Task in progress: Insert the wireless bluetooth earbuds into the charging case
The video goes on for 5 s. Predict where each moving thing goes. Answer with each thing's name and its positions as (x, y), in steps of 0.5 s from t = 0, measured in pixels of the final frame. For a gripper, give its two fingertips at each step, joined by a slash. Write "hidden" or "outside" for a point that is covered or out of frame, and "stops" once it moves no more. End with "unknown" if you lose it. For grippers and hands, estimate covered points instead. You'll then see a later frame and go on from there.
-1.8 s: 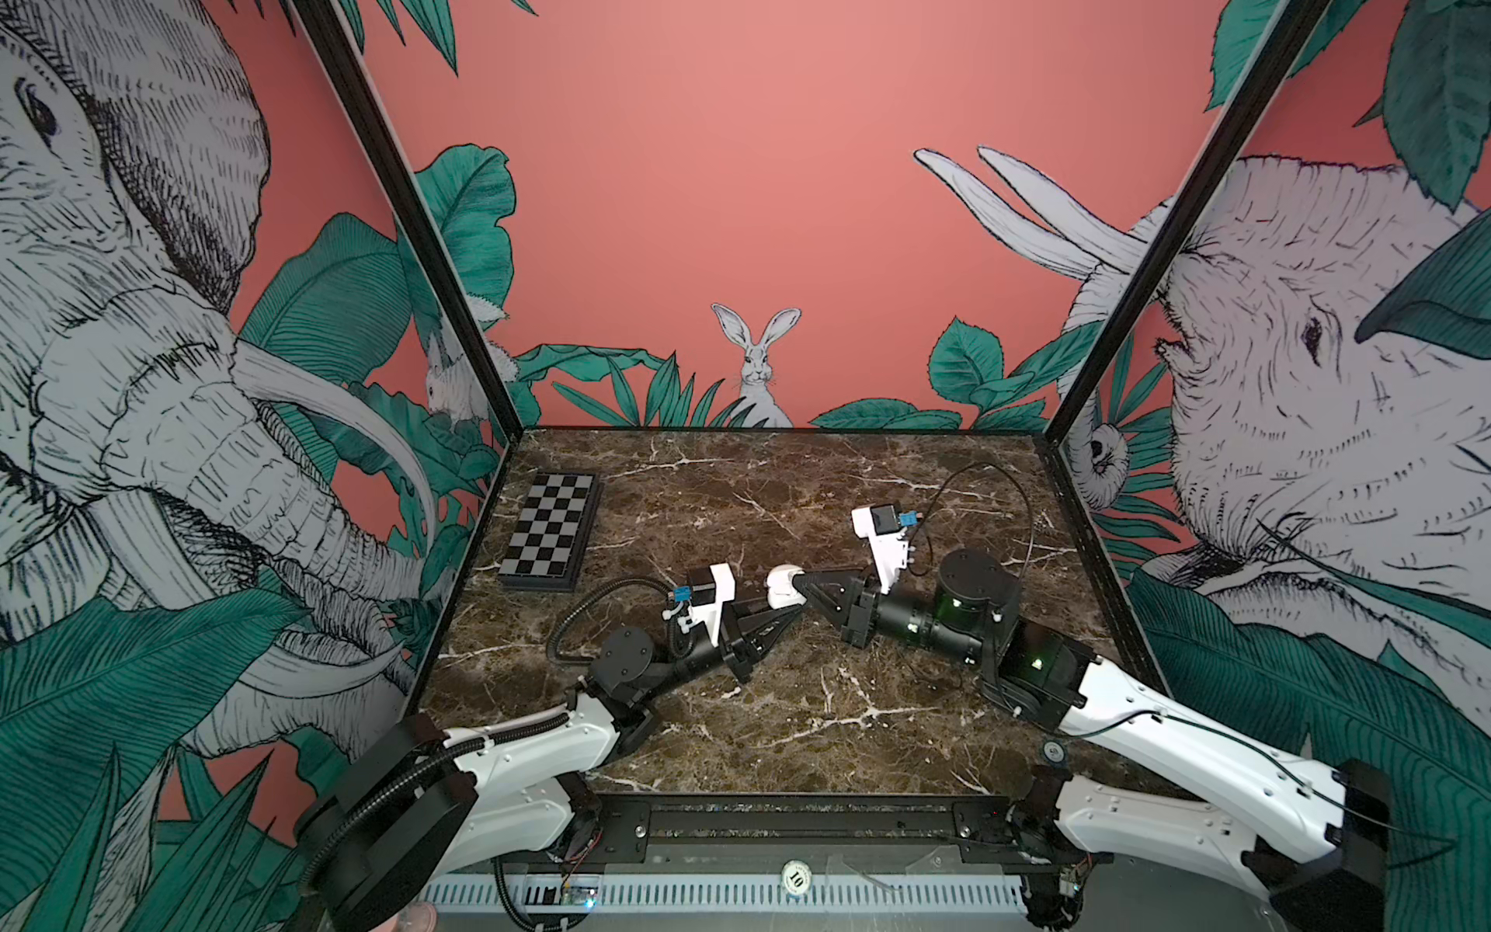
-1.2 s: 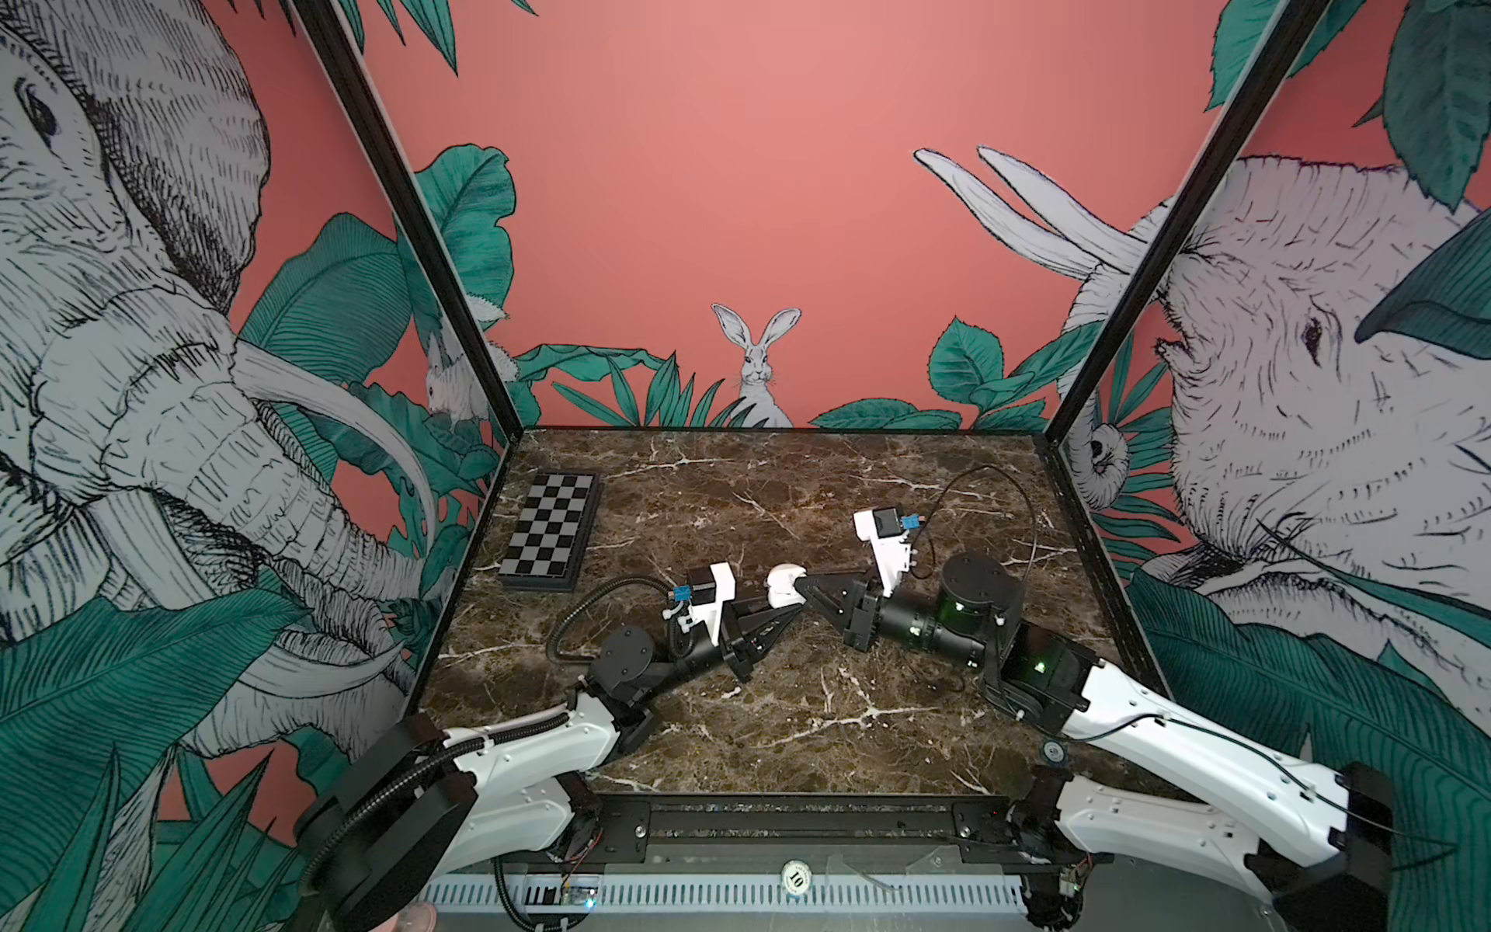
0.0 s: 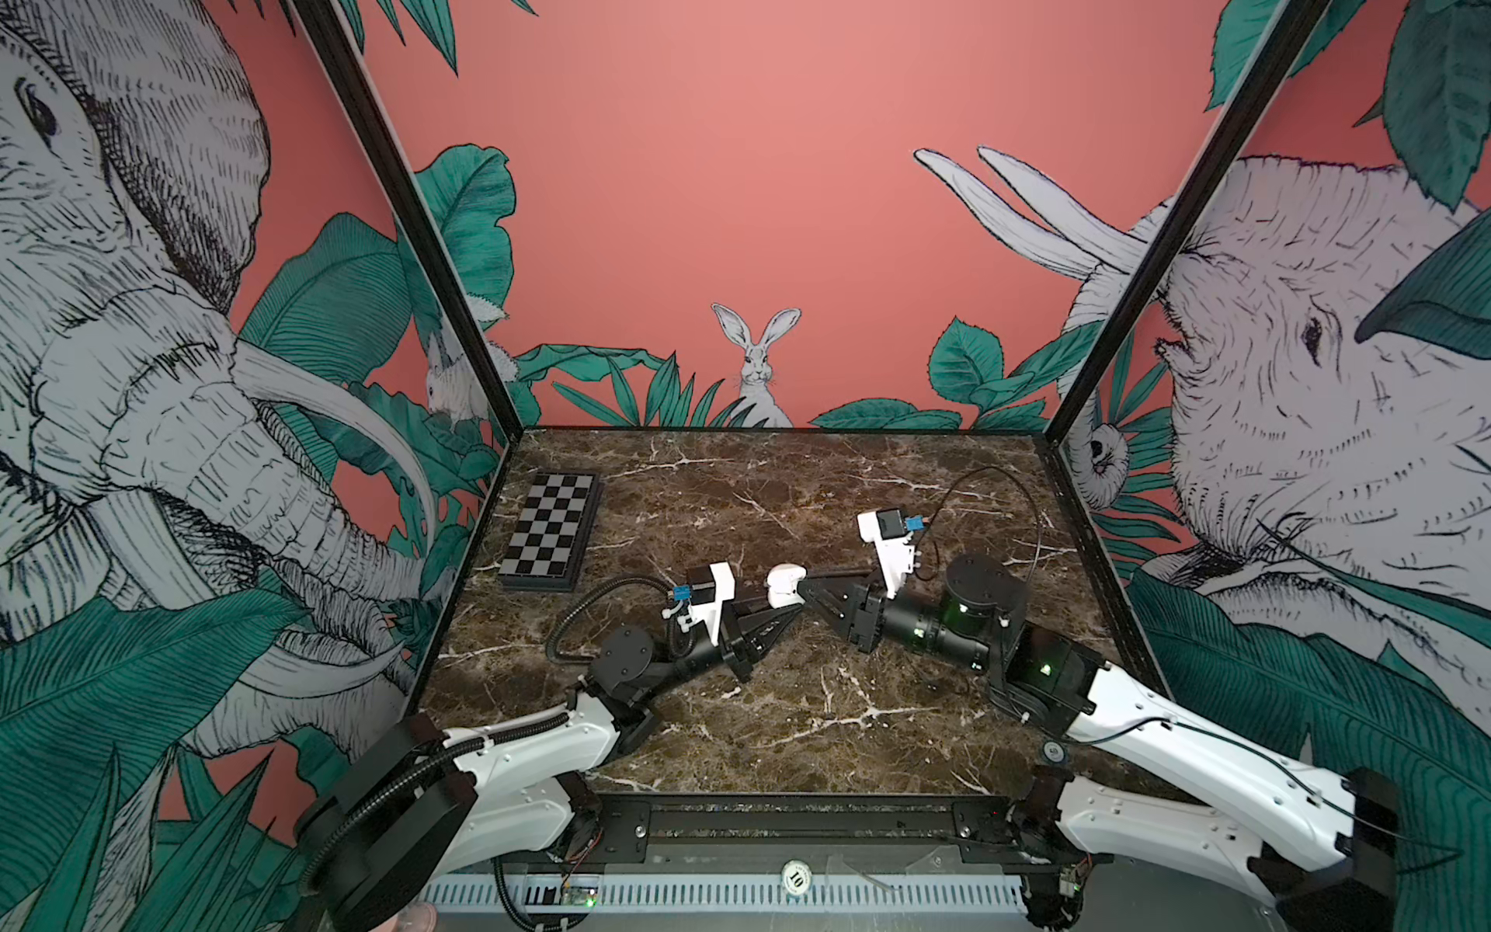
white charging case: (787, 585) (787, 589) (794, 594) (788, 642) (780, 690) (772, 711) (772, 700) (768, 670) stops
robot's left gripper: (793, 592)/(799, 603) (795, 596)/(800, 609) (799, 600)/(804, 613) (796, 646)/(799, 662) (780, 701)/(779, 719) (771, 713)/(770, 732) (772, 704)/(772, 722) (767, 671)/(770, 688) stops
robot's right gripper: (797, 590)/(806, 583) (811, 596)/(828, 584) (839, 601)/(875, 574) (861, 590)/(904, 564) (819, 571)/(869, 566) (783, 573)/(825, 571) (767, 578)/(795, 574) (759, 573)/(784, 568) (757, 577)/(778, 572) stops

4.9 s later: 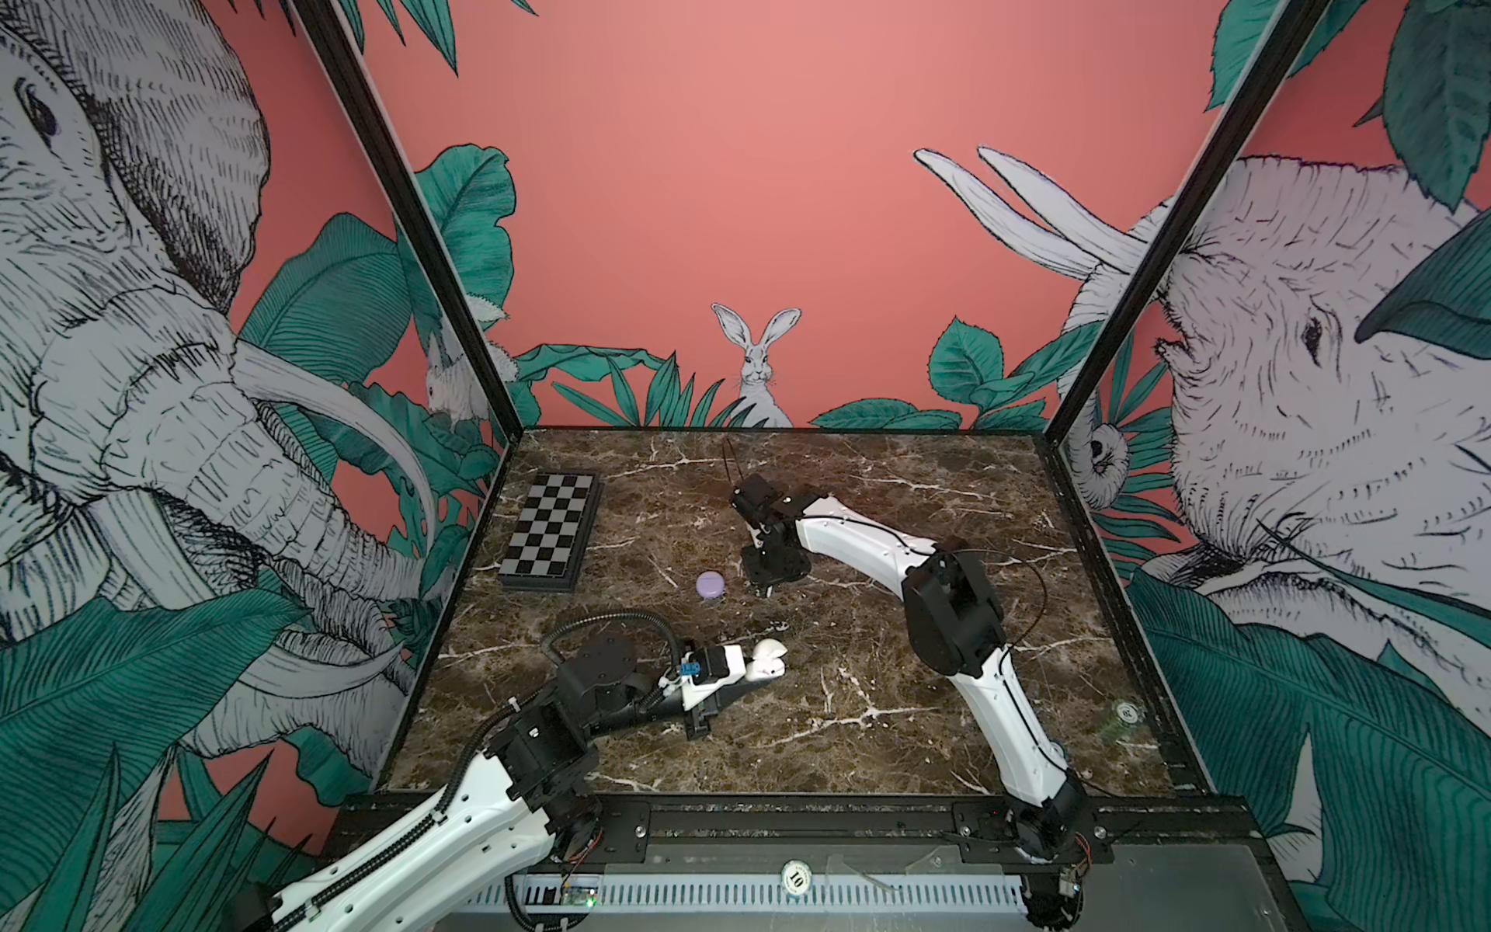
robot's right gripper: (758, 582)/(774, 578) (759, 581)/(772, 578) (760, 585)/(772, 582) (765, 584)/(774, 582) (780, 594)/(789, 594) (778, 595)/(792, 595) (781, 595)/(792, 595) (786, 596)/(793, 596) (798, 591)/(804, 591) (812, 592)/(818, 592) (824, 595)/(830, 596)

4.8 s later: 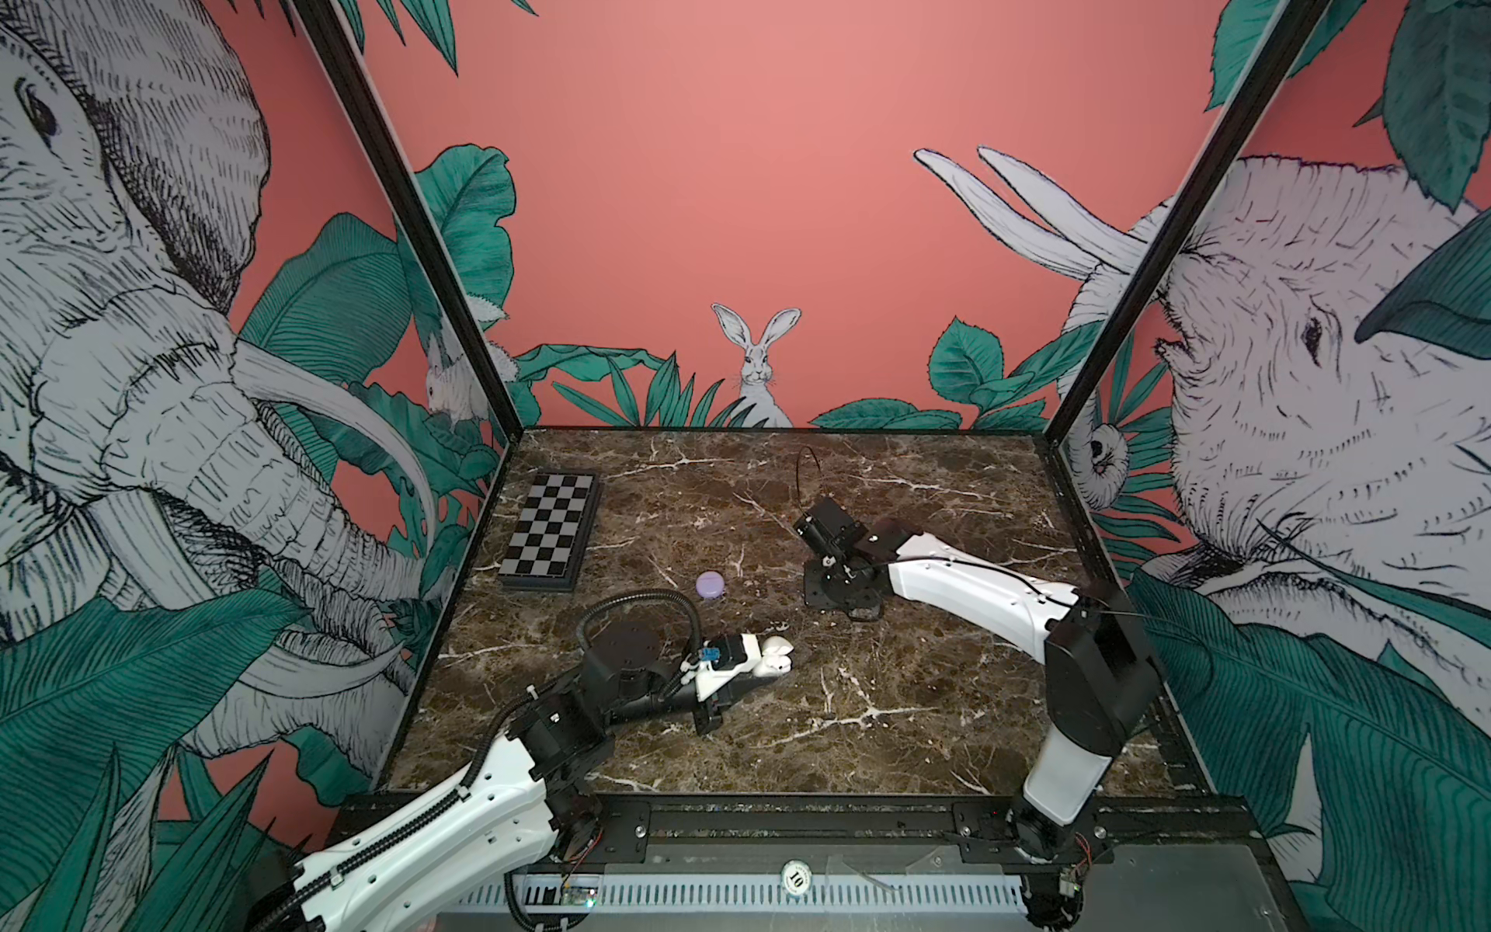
white charging case: (774, 657) (783, 624) (787, 617) (789, 614) (792, 613) (792, 613) (792, 611) (795, 605) stops
robot's left gripper: (771, 663)/(776, 678) (786, 633)/(791, 647) (788, 624)/(795, 635) (792, 621)/(799, 632) (793, 620)/(800, 631) (794, 622)/(801, 633) (795, 621)/(802, 632) (799, 613)/(806, 623) stops
robot's right gripper: (820, 596)/(827, 597) (831, 594)/(838, 594) (843, 583)/(849, 583) (845, 574)/(851, 574) (843, 564)/(850, 564) (834, 570)/(841, 569) (821, 569)/(827, 568) (802, 579)/(809, 577) (797, 584)/(803, 582) stops

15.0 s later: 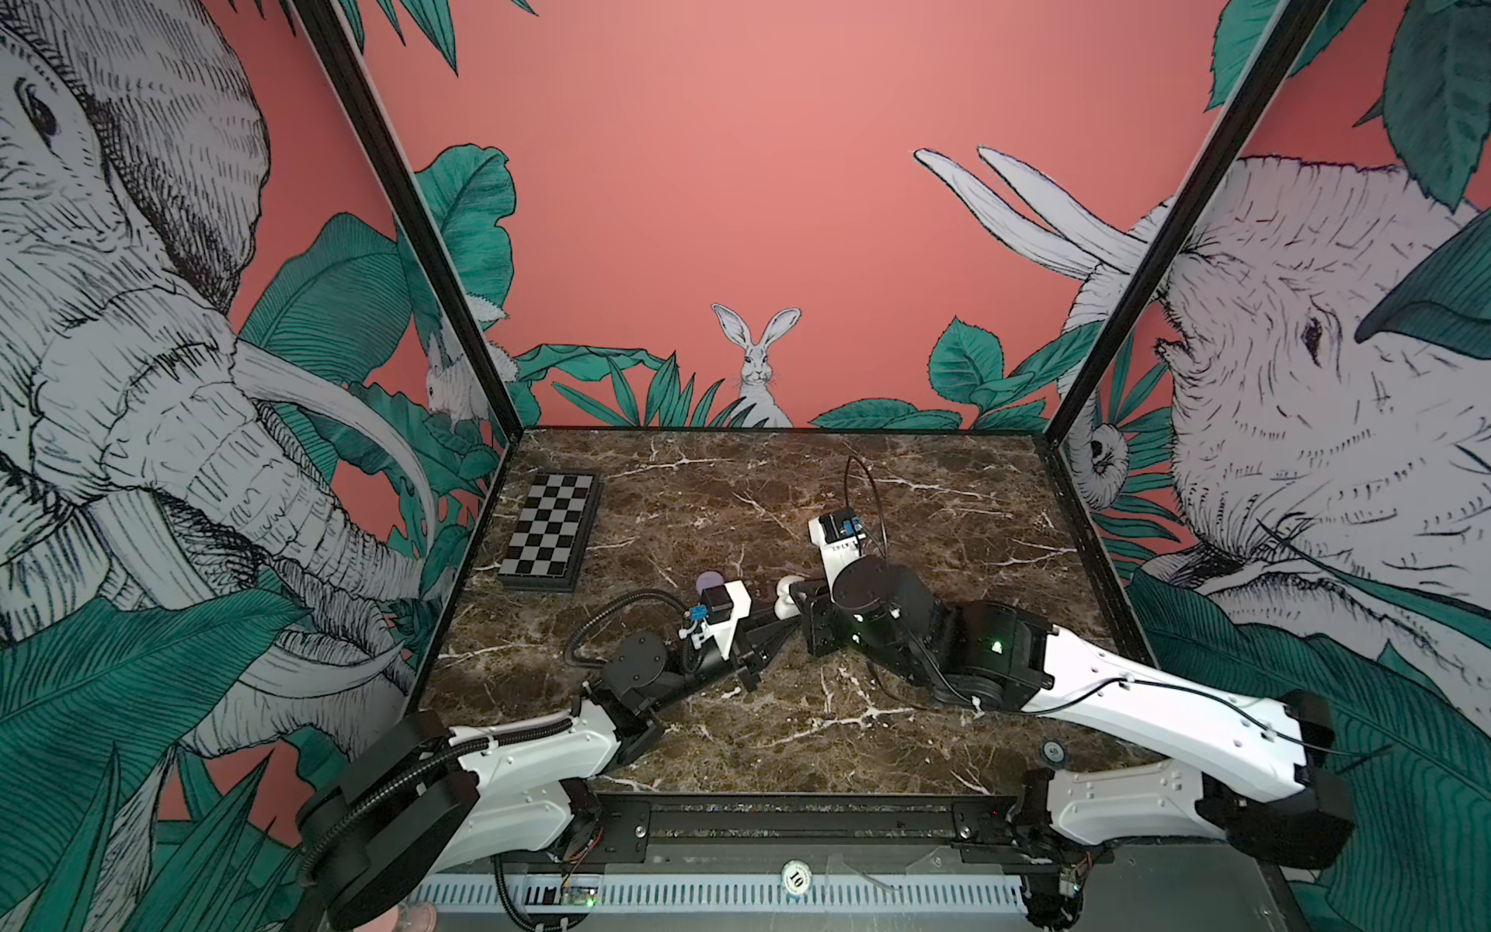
white charging case: (792, 599) (791, 598) (790, 596) (793, 602) (801, 613) stops
robot's left gripper: (796, 603)/(803, 615) (795, 602)/(802, 614) (792, 600)/(800, 611) (781, 595)/(789, 605) (800, 618)/(807, 630) stops
robot's right gripper: (790, 589)/(804, 584) (788, 589)/(802, 584) (781, 586)/(794, 582) (839, 580)/(862, 577) (915, 559)/(945, 570) (913, 551)/(940, 561) (920, 560)/(944, 565) (923, 576)/(942, 579) (925, 577)/(937, 579) (927, 583)/(935, 584) (908, 584)/(916, 585)

